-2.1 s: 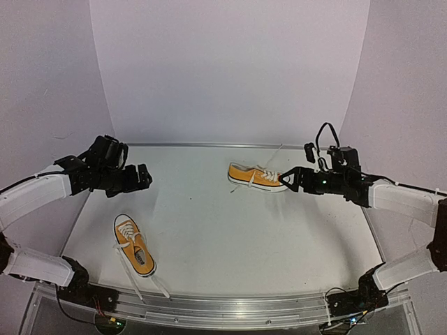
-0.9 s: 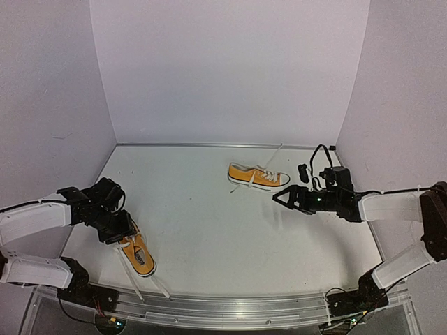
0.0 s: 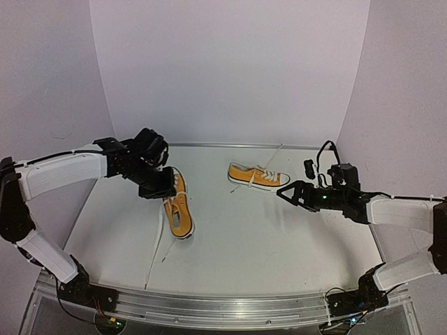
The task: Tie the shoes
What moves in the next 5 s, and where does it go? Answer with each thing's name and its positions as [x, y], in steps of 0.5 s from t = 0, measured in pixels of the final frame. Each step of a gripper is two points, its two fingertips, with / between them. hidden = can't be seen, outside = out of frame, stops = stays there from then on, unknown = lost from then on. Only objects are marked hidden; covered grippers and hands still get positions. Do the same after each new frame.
orange canvas sneaker: [177, 203] [207, 206] [199, 195] [195, 190] [193, 187] [201, 217] [213, 225] stops
white shoelace: [165, 221] [191, 216] [188, 205] [189, 197] [191, 193] [203, 210] [214, 218] [214, 219] [211, 220] [207, 219] [193, 221]
left gripper: [175, 194]/[171, 195] [208, 196]/[204, 198] [201, 185]/[197, 187] [196, 179]/[193, 181] [194, 176]/[191, 178] [202, 207]/[199, 209] [220, 216]/[214, 218] [199, 220]/[189, 222] [174, 234]/[168, 236] [171, 240]/[167, 241] [166, 238]/[164, 240]
right gripper: [277, 193]/[292, 200] [282, 195]/[296, 200] [243, 219]/[250, 221] [217, 227]/[222, 229] [200, 226]/[205, 228] [240, 205]/[241, 207] [263, 211]/[263, 213] [261, 220]/[262, 222] [253, 214]/[254, 216] [241, 193]/[242, 195] [186, 189]/[186, 191]

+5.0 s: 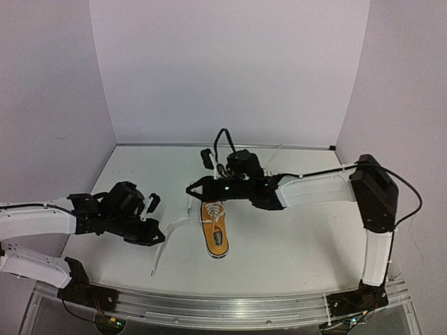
white shoelace: [193, 221] [191, 229] [192, 232] [193, 232] [193, 232] [193, 231] [193, 226] stops
left gripper: [166, 238]/[164, 240] [163, 244]/[161, 247] [166, 249]/[162, 252] [176, 246]/[170, 249] [186, 239]/[181, 241] [182, 234]/[180, 236] [174, 220]/[171, 221] [167, 226]/[163, 227] [166, 248]/[159, 249] [161, 266]/[156, 266] [162, 269]/[159, 268]
right gripper: [186, 189]/[186, 191] [167, 209]/[168, 211] [180, 206]/[181, 209] [200, 206]/[202, 209] [216, 203]/[217, 206] [218, 204]/[219, 206] [219, 203]/[219, 205] [220, 203]/[220, 205] [222, 203]/[223, 206] [221, 200]/[222, 203] [216, 199]/[217, 202]

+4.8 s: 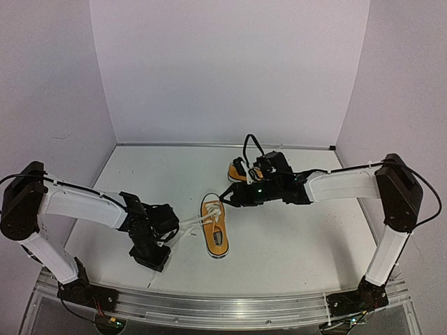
white shoelace: [193, 228] [193, 227] [195, 220] [199, 216] [201, 216] [202, 216] [203, 217] stops
left gripper: [161, 271]/[159, 271] [163, 266]/[160, 266] [177, 225]/[175, 226] [191, 198]/[189, 200] [203, 190]/[201, 192] [211, 192]/[209, 194] [213, 198]/[211, 200] [213, 206]/[211, 208] [213, 213]/[211, 215] stops
right gripper: [219, 198]/[220, 200] [212, 201]/[213, 204] [209, 206]/[210, 209] [213, 211]/[214, 214] [214, 210]/[216, 213] [214, 209]/[216, 211] [215, 211]/[216, 213] [215, 212]/[216, 215] [216, 213]/[217, 216] [222, 213]/[224, 216] [210, 225]/[212, 229]

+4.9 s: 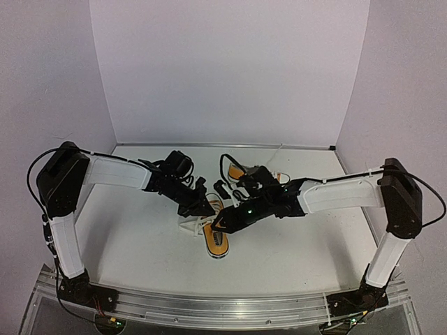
left gripper: [215, 213]/[213, 215] [212, 218]/[210, 220] [212, 218]/[210, 220] [212, 216]/[210, 218] [213, 214]/[211, 216] [212, 214]/[210, 216] [209, 211]/[205, 214] [205, 202]/[194, 208] [198, 206]/[189, 212] [191, 216]/[186, 220] [190, 220]/[187, 223]
right gripper: [211, 225]/[212, 229] [206, 225]/[210, 230] [205, 228]/[214, 238] [206, 229]/[218, 244] [207, 228]/[218, 244] [203, 228]/[217, 244] [204, 225]/[217, 242] [211, 222]/[218, 242] [216, 220]/[222, 237] [221, 218]/[226, 231] [225, 215]/[230, 226]

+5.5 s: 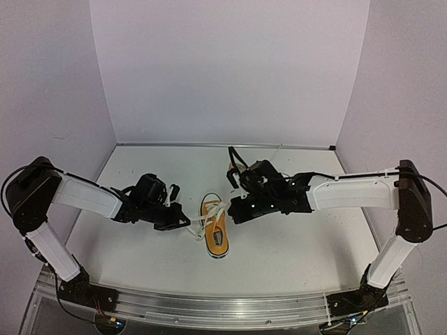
white shoelace: [207, 218] [214, 209] [216, 216] [215, 218] [215, 220] stops
left gripper: [191, 222]/[189, 225] [172, 197]/[170, 200] [142, 208]/[140, 211] [146, 212]/[139, 216] [149, 216]/[137, 222] [156, 209]/[138, 215] [159, 200]/[144, 205] [166, 201]/[152, 204] [174, 208]/[161, 211] [183, 214]/[173, 216] [184, 221]/[179, 222]
right gripper: [228, 211]/[233, 221] [267, 207]/[271, 215] [305, 218]/[303, 228] [300, 222]/[307, 232] [296, 226]/[311, 235] [285, 220]/[305, 227] [274, 217]/[293, 220] [254, 224]/[271, 227] [226, 239]/[242, 242] [216, 240]/[231, 240] [234, 225]/[249, 223]

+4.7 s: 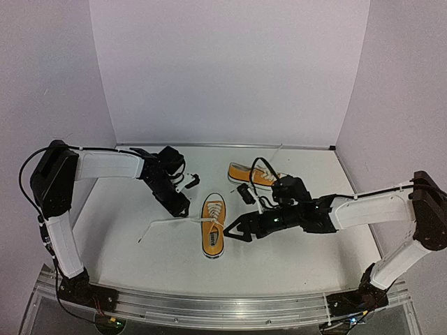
left gripper: [187, 216]/[180, 217] [184, 224]/[179, 224] [188, 223]/[184, 225] [192, 224]/[188, 225] [196, 223]/[193, 225] [196, 222]/[194, 223] [214, 222]/[212, 224] [219, 226]/[216, 228] [218, 229]/[216, 231] [217, 238]/[215, 240] [208, 228]/[205, 230]
right gripper: [223, 232]/[237, 230] [240, 221]/[254, 220] [244, 222]/[259, 221] [245, 223]/[260, 223] [246, 225]/[261, 224] [251, 227]/[265, 227] [257, 234]/[269, 237] [256, 228]/[263, 232] [249, 219]/[254, 223] [251, 219]/[254, 223] [248, 209]/[251, 212]

